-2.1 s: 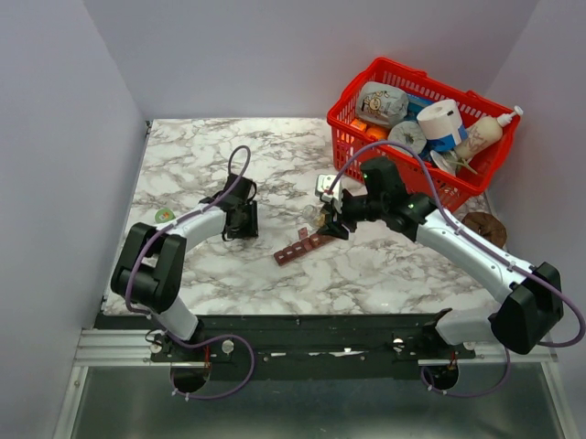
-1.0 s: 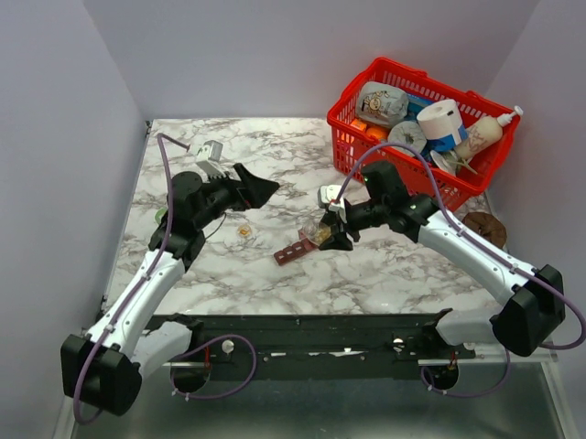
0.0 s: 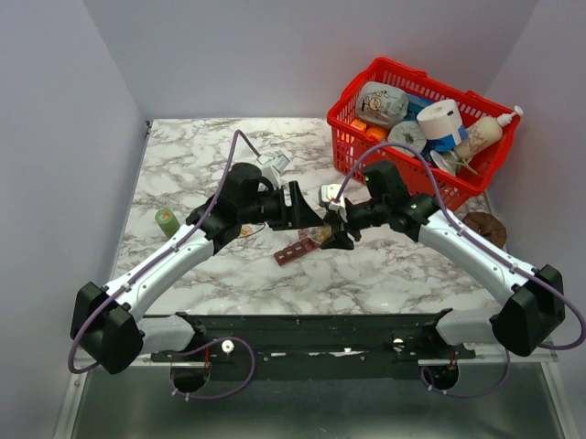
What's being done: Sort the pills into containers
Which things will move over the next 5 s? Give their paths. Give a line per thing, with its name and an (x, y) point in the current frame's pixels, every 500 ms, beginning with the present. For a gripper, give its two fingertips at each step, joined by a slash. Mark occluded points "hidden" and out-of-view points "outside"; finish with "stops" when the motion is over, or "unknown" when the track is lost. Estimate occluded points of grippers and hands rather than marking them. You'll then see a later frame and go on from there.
clear pill jar: (320, 232) (324, 230) (327, 229) (327, 227) (329, 226) (331, 221) (330, 220) (329, 220) (339, 196) (357, 156) (373, 120)
robot's left gripper: (307, 223)/(323, 221) (315, 228)/(324, 227) (317, 227)/(323, 226) (315, 225)/(321, 223) (316, 225)/(321, 222) (318, 222)/(323, 219) (317, 221)/(323, 219) (316, 221)/(322, 219) (294, 203)/(308, 197) (244, 175)/(269, 182) (235, 183)/(262, 190)
robot's right gripper: (321, 245)/(320, 225) (322, 244)/(322, 224) (324, 243)/(324, 224) (323, 240)/(324, 222) (323, 241)/(324, 221) (321, 242)/(322, 221) (320, 240)/(320, 218) (320, 238)/(320, 219) (325, 227)/(326, 209) (345, 174)/(339, 153) (359, 134)/(352, 115)

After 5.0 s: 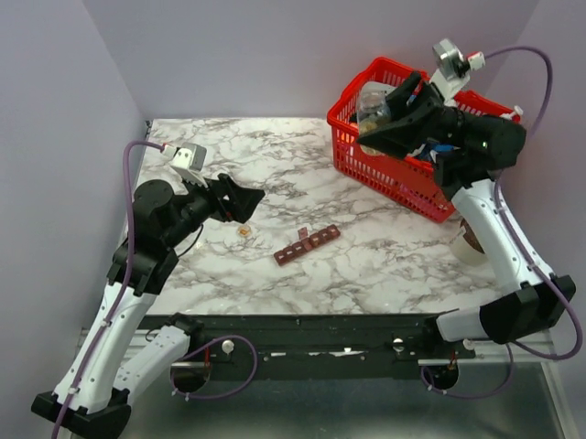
clear pill jar: (373, 120) (363, 102) (351, 140) (338, 177) (328, 210) (327, 220) (325, 230) (325, 231) (328, 228) (329, 226) (335, 221)
robot's left gripper: (235, 183)/(262, 190) (235, 182)/(262, 190) (232, 183)/(260, 192) (229, 186)/(258, 198) (209, 207)/(241, 216) (204, 210)/(236, 218) (203, 208)/(236, 217) (204, 209)/(236, 218) stops
robot's right gripper: (359, 134)/(352, 115) (342, 123)/(345, 98) (329, 113)/(340, 89) (324, 182)/(329, 160) (324, 227)/(322, 207) (318, 234)/(315, 219) (313, 242)/(314, 236) (314, 238)/(316, 235) (312, 232)/(313, 233) (312, 230)/(313, 228) (323, 231)/(325, 220)

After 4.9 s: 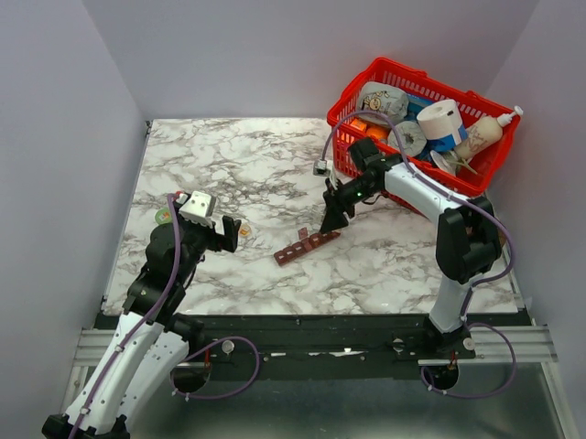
clear pill jar: (334, 219) (337, 226) (334, 231) (328, 234) (324, 237) stops
robot's left gripper: (208, 209)/(239, 219) (210, 209)/(241, 220) (211, 209)/(242, 220) (206, 208)/(238, 218) (194, 208)/(228, 214) stops
robot's right gripper: (321, 231)/(323, 220) (331, 240)/(332, 227) (329, 249)/(329, 235) (328, 253)/(328, 238) stops

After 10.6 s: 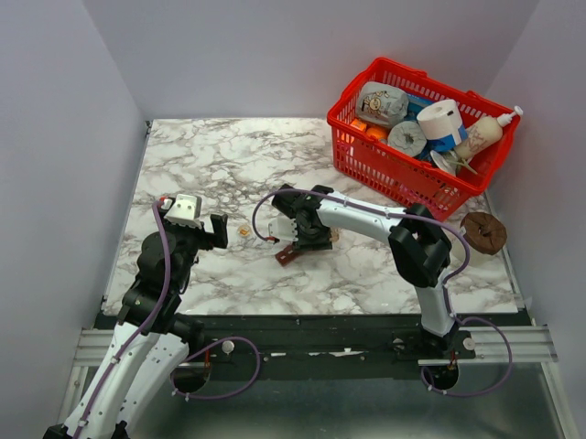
clear pill jar: (324, 235) (322, 235) (321, 235) (320, 235) (320, 235) hidden hidden hidden (342, 159) (336, 172) (327, 174)
robot's left gripper: (191, 208)/(225, 214) (191, 208)/(225, 214) (191, 208)/(225, 214) (191, 208)/(225, 214) (191, 208)/(225, 214) (191, 208)/(225, 214) (192, 208)/(226, 214) (196, 209)/(229, 215) (223, 173)/(248, 184) (259, 147)/(271, 167) (295, 160)/(312, 185)
robot's right gripper: (328, 247)/(326, 229) (327, 249)/(325, 231) (324, 248)/(323, 230) (326, 250)/(325, 232) (325, 248)/(325, 230) (326, 249)/(326, 231) (324, 246)/(325, 228) (322, 231)/(324, 212) (324, 184)/(328, 159) (324, 193)/(318, 170) (315, 195)/(310, 175)

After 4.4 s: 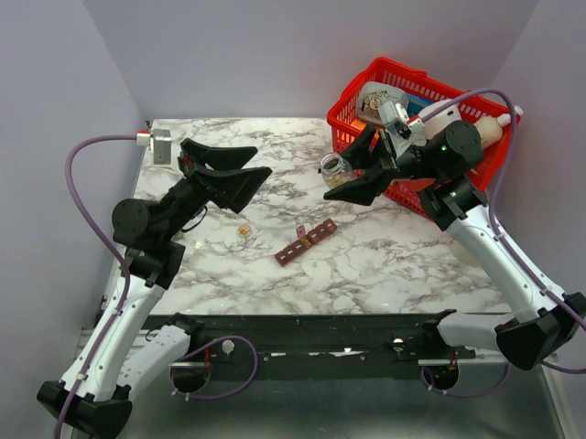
clear pill jar: (337, 171) (328, 174) (326, 177) (331, 182) (333, 191) (332, 193) (334, 193) (337, 191) stops
robot's left gripper: (255, 147)/(268, 165) (294, 161)/(310, 187) (301, 158)/(320, 180) (246, 168)/(273, 181) (239, 220)/(262, 222) (273, 237)/(292, 244) (278, 248)/(297, 261) (278, 251)/(295, 265) (280, 255)/(290, 264) (276, 257)/(286, 266) (274, 256)/(284, 265)
robot's right gripper: (325, 192)/(319, 167) (316, 194)/(311, 174) (313, 196)/(309, 177) (320, 200)/(318, 182) (323, 209)/(321, 190) (323, 211)/(321, 192) (324, 210)/(323, 191) (326, 209)/(325, 190) stops

